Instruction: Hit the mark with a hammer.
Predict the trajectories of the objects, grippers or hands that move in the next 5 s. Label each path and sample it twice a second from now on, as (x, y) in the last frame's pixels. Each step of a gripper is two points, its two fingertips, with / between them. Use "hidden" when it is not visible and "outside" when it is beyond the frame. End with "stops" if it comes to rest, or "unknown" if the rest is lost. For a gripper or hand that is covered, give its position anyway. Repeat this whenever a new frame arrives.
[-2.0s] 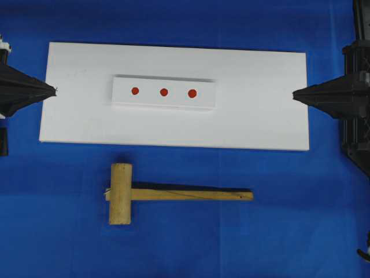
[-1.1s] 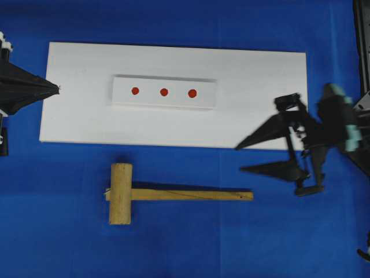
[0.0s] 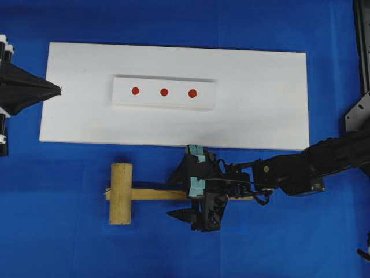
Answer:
wooden mallet: (179, 194) (179, 194) (186, 193) (185, 172) (183, 144) (181, 93) (180, 82) (182, 71) stops
left gripper: (61, 88)/(61, 93) (61, 86)/(61, 92) (61, 87)/(61, 93) (61, 88)/(61, 93) (61, 89)/(61, 94) (61, 89)/(61, 94) (61, 88)/(61, 93) (61, 83)/(61, 94) (65, 65)/(64, 99) (84, 55)/(85, 88) (121, 48)/(126, 80)
right gripper: (166, 183)/(166, 213) (162, 185)/(162, 202) (165, 186)/(165, 199) (168, 164)/(168, 178) (169, 136)/(169, 151) (168, 88)/(168, 102) (163, 74)/(165, 89) (159, 61)/(164, 77) stops

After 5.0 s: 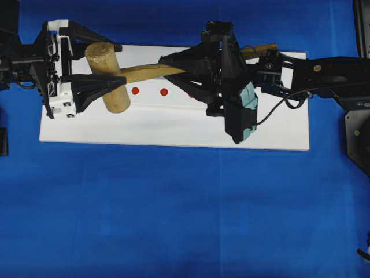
wooden mallet: (182, 70) (180, 72) (177, 75) (175, 75) (173, 81) (173, 82) (173, 82) (172, 83) (183, 87) (191, 89) (193, 79)
left gripper: (121, 47)/(126, 81) (120, 53)/(123, 76) (119, 57)/(122, 78) (119, 58)/(122, 83) (121, 67)/(122, 95) (121, 68)/(122, 96) (121, 69)/(122, 96) (121, 63)/(123, 102) (96, 65)/(97, 104) (56, 69)/(56, 107) (55, 72)/(55, 109)
right gripper: (159, 60)/(164, 76) (158, 62)/(163, 79) (162, 56)/(165, 83) (171, 55)/(175, 88) (172, 58)/(174, 92) (165, 66)/(167, 100) (164, 75)/(166, 91) (165, 77)/(166, 86) (177, 81)/(177, 91) (187, 84)/(185, 94) (190, 75)/(187, 85)

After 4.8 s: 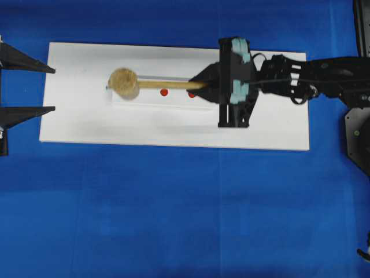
wooden mallet: (193, 85) (194, 69) (193, 85) (195, 83) (218, 75) (227, 83) (233, 84) (264, 74) (261, 93) (257, 97) (242, 91)
right gripper: (188, 81)/(187, 90) (191, 65)/(188, 76) (191, 83)/(188, 93) (192, 80)/(189, 90) (214, 73)/(209, 83) (224, 80)/(219, 91) (230, 81)/(225, 92) (262, 72)/(254, 83) (256, 90)/(250, 101) (254, 94)/(248, 105) (239, 88)/(233, 99)

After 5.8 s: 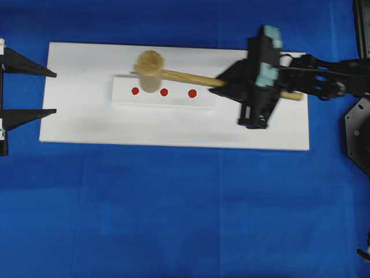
wooden mallet: (219, 80) (211, 81) (203, 82) (202, 82) (203, 83) (198, 89) (188, 99) (188, 101) (193, 98) (195, 95) (195, 94)
left gripper: (57, 75)/(57, 111) (84, 68)/(86, 105) (112, 62)/(116, 100) (125, 60)/(130, 96) (135, 61)/(141, 92) (140, 61)/(147, 90) (137, 66)/(146, 91) (135, 75)/(147, 88) (138, 79)/(150, 83) stops
right gripper: (214, 78)/(209, 90) (207, 79)/(202, 90) (200, 79)/(196, 91) (199, 80)/(194, 92) (199, 81)/(195, 93) (197, 78)/(193, 97) (193, 73)/(190, 104) (192, 74)/(189, 105) (190, 78)/(188, 106) (187, 86)/(185, 103) (186, 88)/(184, 103)

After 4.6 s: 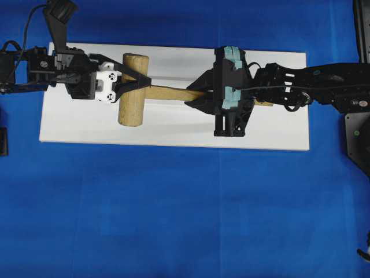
wooden mallet: (195, 94) (195, 94) (210, 97) (225, 98) (239, 102) (227, 153) (203, 183) (189, 191) (181, 196) stops
left gripper: (139, 78)/(151, 82) (139, 77)/(151, 83) (136, 76)/(147, 86) (125, 76)/(135, 88) (113, 76)/(122, 91) (115, 69)/(120, 99) (115, 67)/(120, 101) (115, 67)/(119, 101) (114, 68)/(118, 102) (114, 69)/(117, 103) (112, 70)/(116, 104)
right gripper: (186, 88)/(184, 103) (186, 88)/(184, 103) (201, 90)/(199, 105) (216, 91)/(214, 106) (226, 96)/(224, 111) (213, 146)/(211, 160) (193, 175)/(192, 190) (179, 185)/(178, 198) (170, 190)/(169, 203) (170, 191)/(169, 207) (174, 179)/(174, 208)

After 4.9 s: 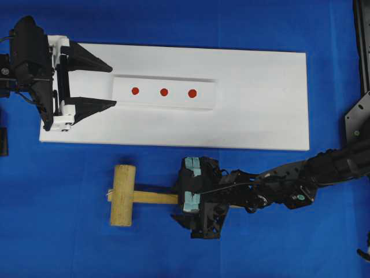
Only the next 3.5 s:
left gripper: (112, 69)/(116, 103) (112, 74)/(115, 107) (107, 77)/(109, 111) (82, 77)/(82, 114) (51, 84)/(48, 121) (47, 89)/(45, 125) stops
right gripper: (171, 188)/(171, 216) (183, 144)/(184, 178) (204, 104)/(206, 143) (256, 89)/(257, 126) (284, 94)/(284, 129) (291, 95)/(291, 130) stops

